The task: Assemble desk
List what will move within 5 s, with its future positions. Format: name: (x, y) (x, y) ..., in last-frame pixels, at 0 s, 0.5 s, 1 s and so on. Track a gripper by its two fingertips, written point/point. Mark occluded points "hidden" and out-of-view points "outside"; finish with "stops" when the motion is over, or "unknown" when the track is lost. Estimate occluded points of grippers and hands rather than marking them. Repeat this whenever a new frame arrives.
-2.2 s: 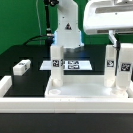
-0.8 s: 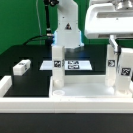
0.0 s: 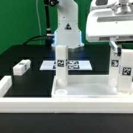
white desk leg: (126, 71) (126, 71) (126, 71) (126, 71) (126, 71) (125, 71) (123, 71) (122, 71) (123, 72) (125, 73) (125, 73)
white square tabletop: (92, 89) (92, 89) (92, 89) (92, 89) (92, 89) (91, 89) (89, 89) (89, 89) (91, 89) (92, 90) (92, 90)
gripper: (121, 54)/outside (114, 55)/outside (114, 53)/outside (112, 49)/outside (109, 52)/outside (111, 58)/outside (118, 59)/(130, 59) (118, 59)/(129, 61) (125, 61)/(129, 62) (123, 60)/(131, 63) (115, 60)/outside

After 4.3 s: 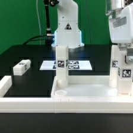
gripper: (125, 61)/(129, 62) (116, 60)/outside (112, 61)/outside (122, 61)/outside (123, 60)/outside (127, 60)/(132, 63) (117, 62)/outside (111, 64)/outside (117, 63)/outside (121, 62)/outside (125, 62)/(131, 65)

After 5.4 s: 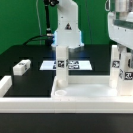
white desk leg: (62, 63) (62, 63) (62, 63) (62, 63) (62, 63) (62, 63) (62, 63) (62, 63) (62, 63) (62, 63) (63, 60)
gripper: (125, 62)/(131, 65) (116, 61)/outside (115, 63)/outside (122, 64)/outside (123, 62)/outside (127, 63)/(131, 66) (122, 63)/outside (115, 64)/outside (116, 63)/outside (122, 63)/outside (124, 60)/(130, 64)

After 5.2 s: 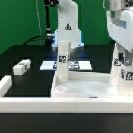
white desk leg: (128, 75) (127, 75) (126, 75) (126, 75) (124, 75) (116, 74) (110, 74) (117, 71) (119, 70) stops
white square tabletop: (92, 87) (92, 89) (92, 90) (92, 90) (91, 90) (85, 85) (82, 85) (86, 87) (87, 87) stops
white desk leg: (64, 59) (63, 62) (62, 63) (62, 63) (62, 63) (65, 57) (65, 57) (59, 61) (57, 62) stops
white desk leg: (117, 62) (116, 62) (116, 63) (116, 63) (116, 63) (116, 63) (115, 64) (109, 61) (108, 60) stops
gripper: (124, 60)/(128, 64) (121, 61)/(124, 64) (122, 60)/outside (113, 61)/outside (109, 65)/outside (111, 64)/(124, 66) (104, 63)/(114, 66) (98, 62)/(120, 68) (87, 56)/(111, 60) (85, 56)/(110, 60) (72, 53)/(97, 56)

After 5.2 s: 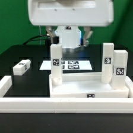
white desk leg: (22, 67) (22, 67) (22, 67) (22, 67) (22, 67) (22, 67) (22, 67) (22, 67) (22, 67) (21, 67) (18, 60)
gripper: (57, 43)/(81, 45) (52, 45)/(78, 45) (17, 44)/(40, 43) (11, 49)/(33, 47) (1, 51)/(21, 49) (4, 61)/(23, 60) (7, 63)/(23, 64) (8, 64)/(24, 65) (9, 68)/(25, 69) (13, 68)/(20, 68) (10, 55)/(17, 55)

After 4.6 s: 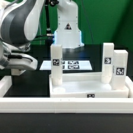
white desk leg: (21, 67) (18, 58) (15, 51) (13, 43) (21, 38) (30, 43) (40, 47) (49, 51) (47, 55) (53, 61) (55, 57)
gripper: (13, 68)/(20, 68) (9, 49)/(17, 49) (9, 45)/(18, 45) (5, 37)/(15, 37) (15, 27)/(26, 27) (15, 23)/(27, 24) (43, 35)/(55, 35) (36, 33)/(48, 33) (41, 38)/(53, 37) (48, 47)/(60, 48) (51, 37)/(63, 37)

